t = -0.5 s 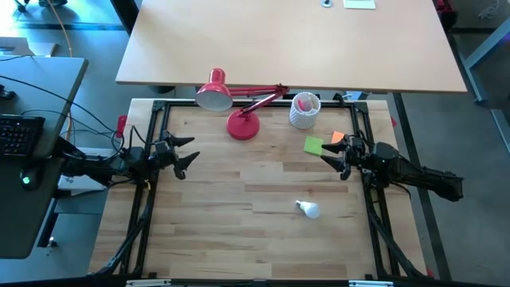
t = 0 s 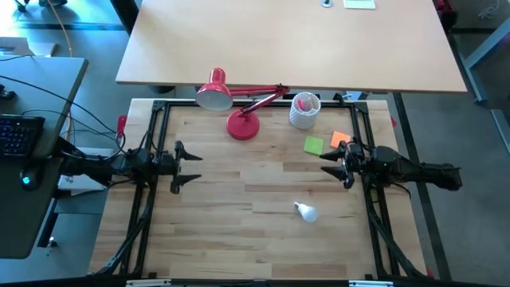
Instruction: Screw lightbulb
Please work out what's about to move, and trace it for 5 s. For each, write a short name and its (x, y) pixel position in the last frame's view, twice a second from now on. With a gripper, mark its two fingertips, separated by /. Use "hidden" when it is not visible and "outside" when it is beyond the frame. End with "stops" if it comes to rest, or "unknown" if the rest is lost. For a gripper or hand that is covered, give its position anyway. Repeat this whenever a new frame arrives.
robot's right gripper: (321, 167)/(320, 156) (321, 168)/(320, 157) (320, 156)/(323, 143) stops

